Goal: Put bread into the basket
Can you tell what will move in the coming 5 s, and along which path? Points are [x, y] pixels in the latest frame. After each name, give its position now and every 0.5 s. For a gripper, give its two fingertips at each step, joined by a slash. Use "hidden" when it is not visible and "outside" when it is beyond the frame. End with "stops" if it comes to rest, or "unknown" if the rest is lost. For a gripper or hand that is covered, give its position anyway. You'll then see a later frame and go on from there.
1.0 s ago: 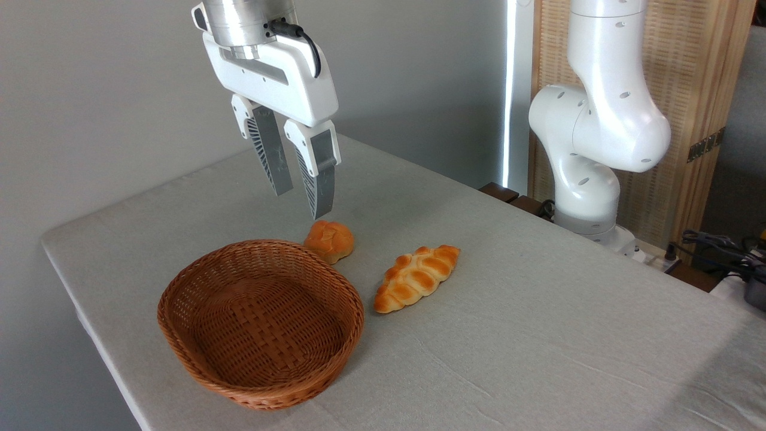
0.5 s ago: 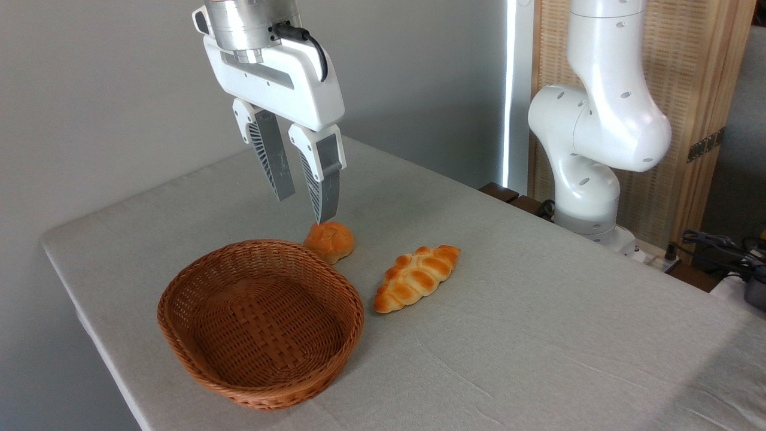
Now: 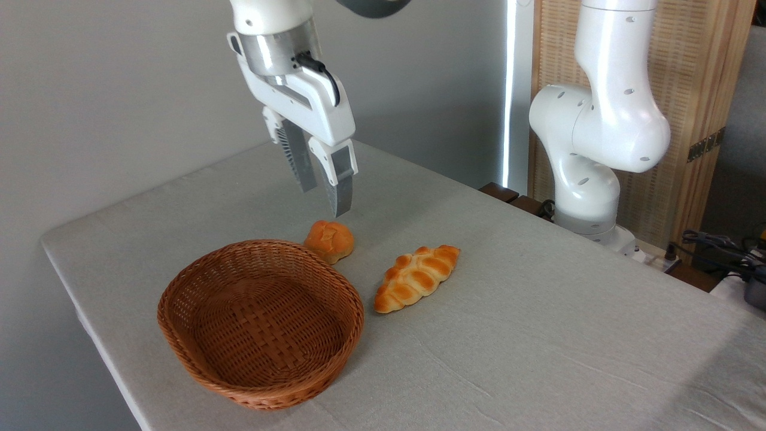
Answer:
round bread roll: [329, 242] [329, 241] [328, 241] [329, 238] [333, 233] [303, 219] [285, 324] [297, 339] [279, 348] [292, 350] [294, 351]
robot gripper with grey fingers: [309, 189]/[342, 214] [314, 212]/[338, 234] [318, 235]/[334, 254] [321, 235]/[334, 251] [327, 230]/[336, 243] [297, 217]/[308, 229] [275, 320]/[292, 334] [287, 338]/[305, 354] [269, 315]/[288, 345] [274, 267]/[301, 306] [279, 241]/[310, 278]

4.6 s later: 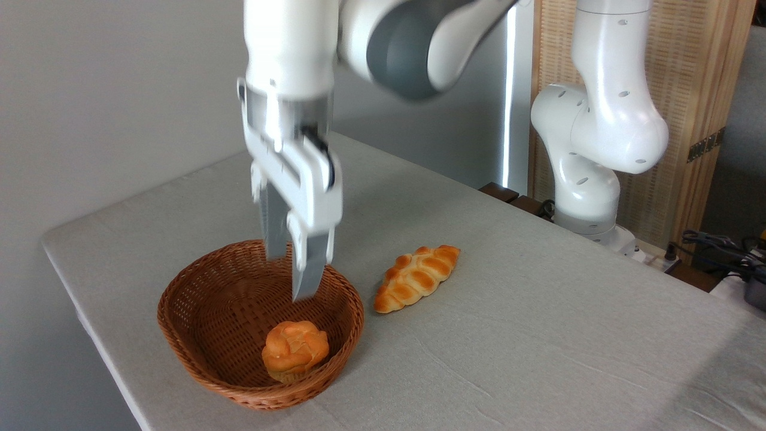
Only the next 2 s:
robot gripper with grey fingers: [275, 257]/[304, 298] [280, 236]/[312, 273] [285, 215]/[319, 248] [289, 199]/[326, 227] [291, 200]/[329, 226]

